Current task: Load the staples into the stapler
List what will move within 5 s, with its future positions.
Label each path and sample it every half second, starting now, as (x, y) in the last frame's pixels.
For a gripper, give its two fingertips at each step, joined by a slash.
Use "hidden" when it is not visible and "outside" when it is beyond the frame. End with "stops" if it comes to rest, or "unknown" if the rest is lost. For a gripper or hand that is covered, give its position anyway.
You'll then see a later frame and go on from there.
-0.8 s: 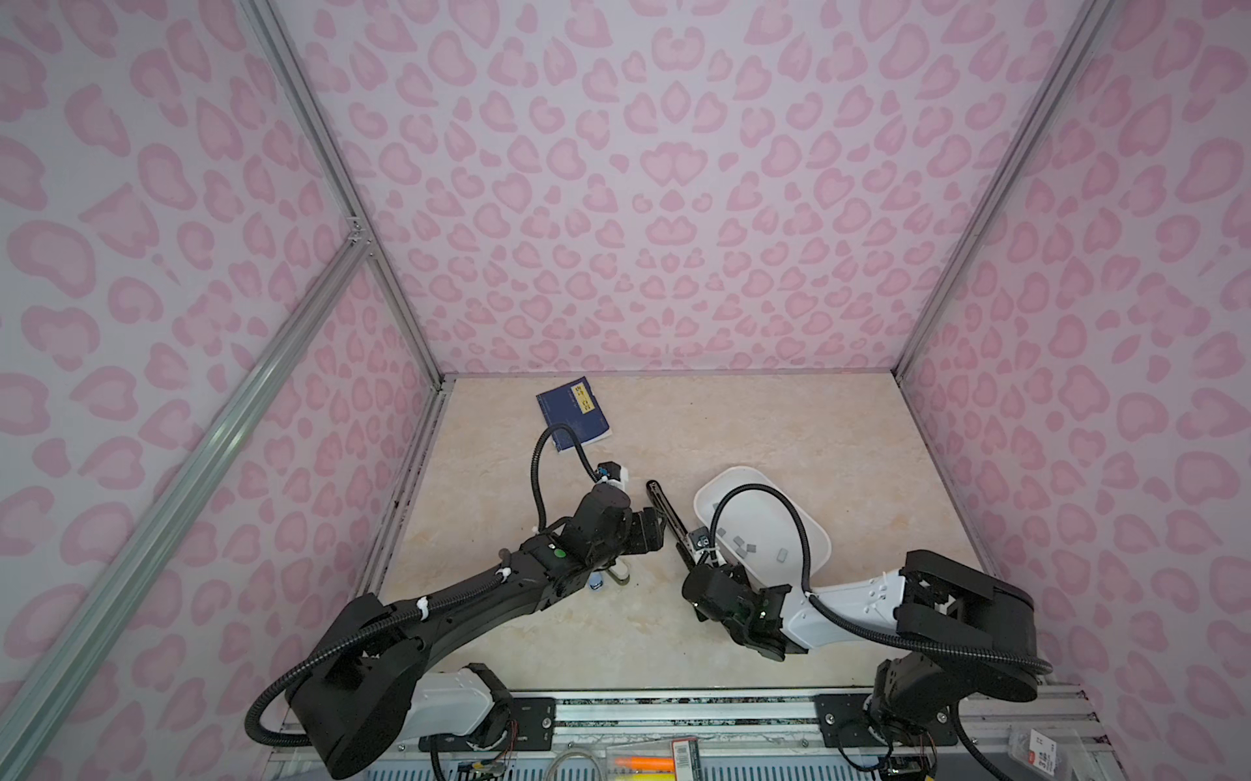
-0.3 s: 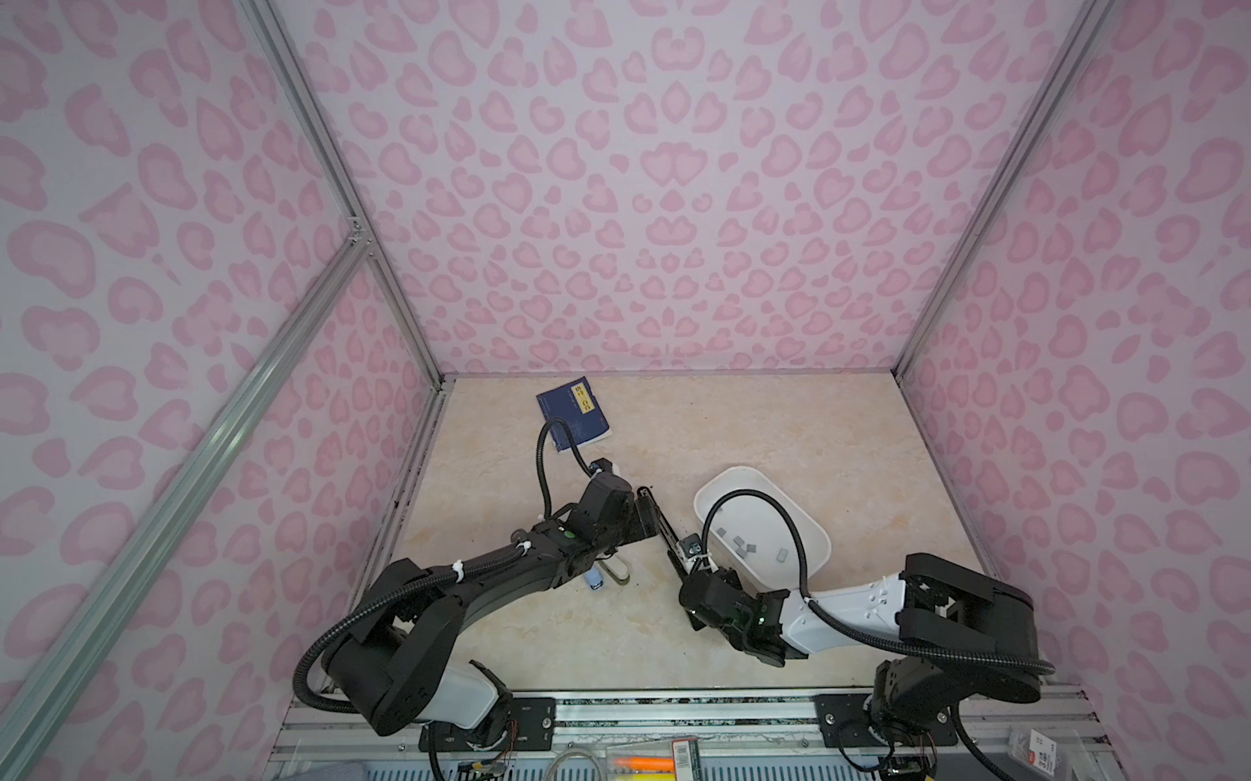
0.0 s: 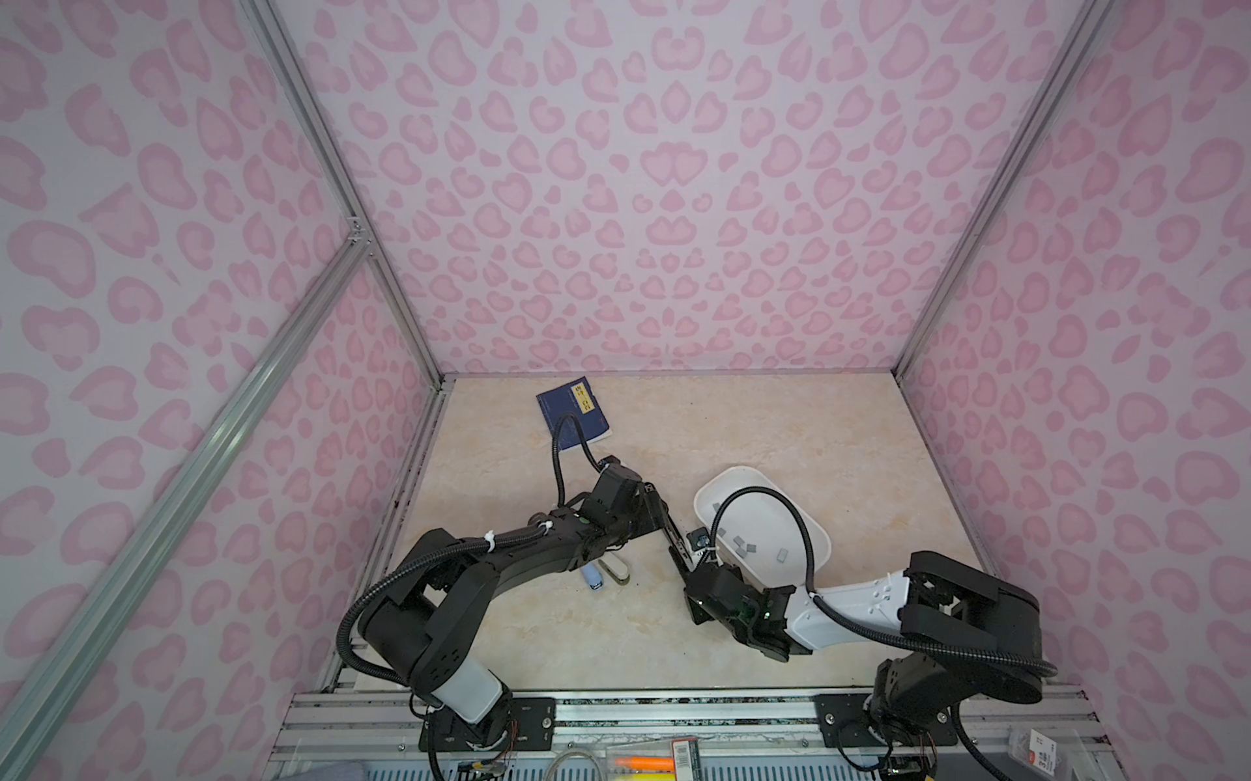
black stapler: (678, 553) (681, 555) (676, 559) (675, 568) (682, 581) (696, 600) (701, 605) (706, 609) (716, 609) stops
robot's left gripper: (634, 520)/(668, 508) (655, 523)/(687, 508) (645, 495)/(672, 481) (659, 501)/(677, 497) (658, 512)/(681, 513) (663, 512)/(687, 516) (672, 516)/(698, 522) (684, 533)/(713, 543) (676, 535)/(722, 540) (685, 529)/(733, 538) (672, 531)/(719, 538)
robot's right gripper: (690, 575)/(696, 572) (687, 571)/(693, 569) (677, 581)/(683, 579) (675, 581)/(685, 576) (679, 584)/(700, 573) (702, 610)/(723, 593) (702, 614)/(710, 607) (704, 609)/(709, 604) (711, 600)/(716, 597) stops

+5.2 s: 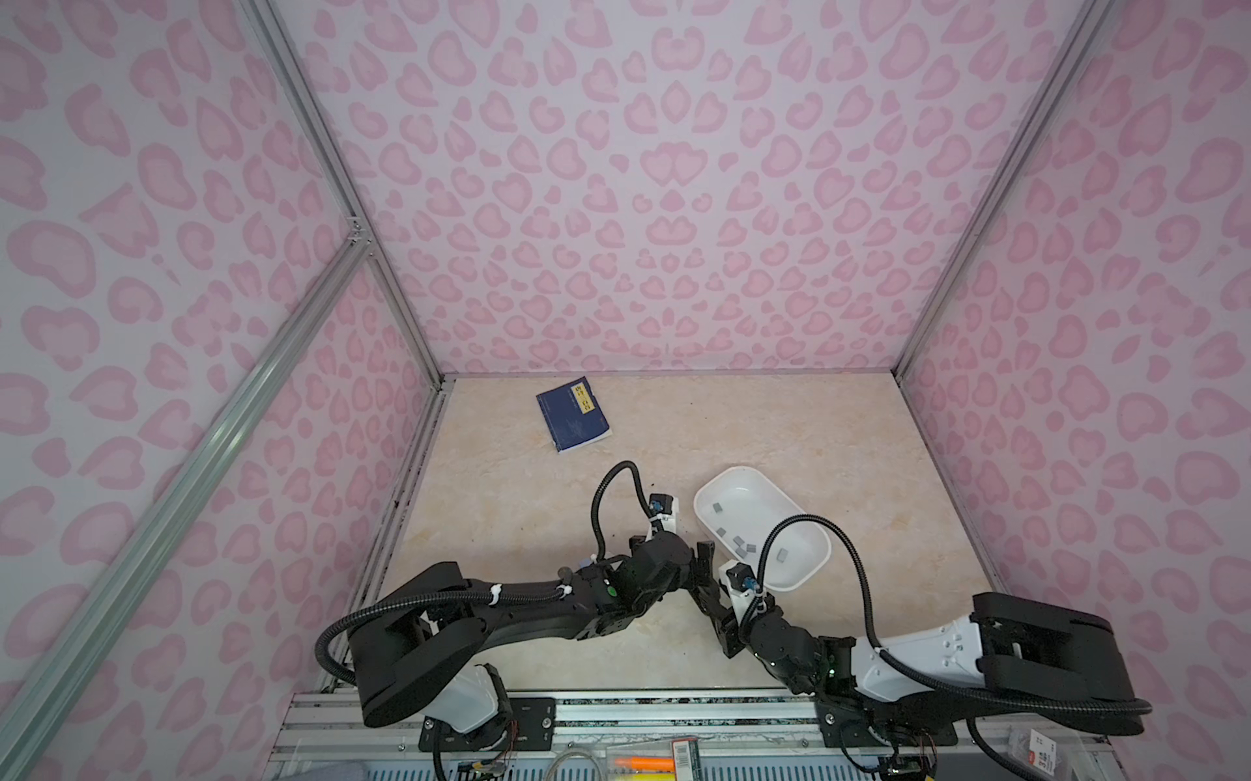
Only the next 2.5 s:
black stapler: (715, 603) (714, 600) (711, 597) (693, 574) stops
robot's left gripper: (666, 539)/(713, 545) (657, 549)/(705, 554) (658, 547)/(705, 549) (642, 493)/(692, 494) (486, 473)/(540, 462) (450, 507)/(501, 490)
robot's right gripper: (701, 596)/(718, 584) (701, 590)/(710, 583) (698, 585)/(705, 581) (710, 515)/(755, 506) (863, 454)/(920, 474) (853, 474)/(903, 489)

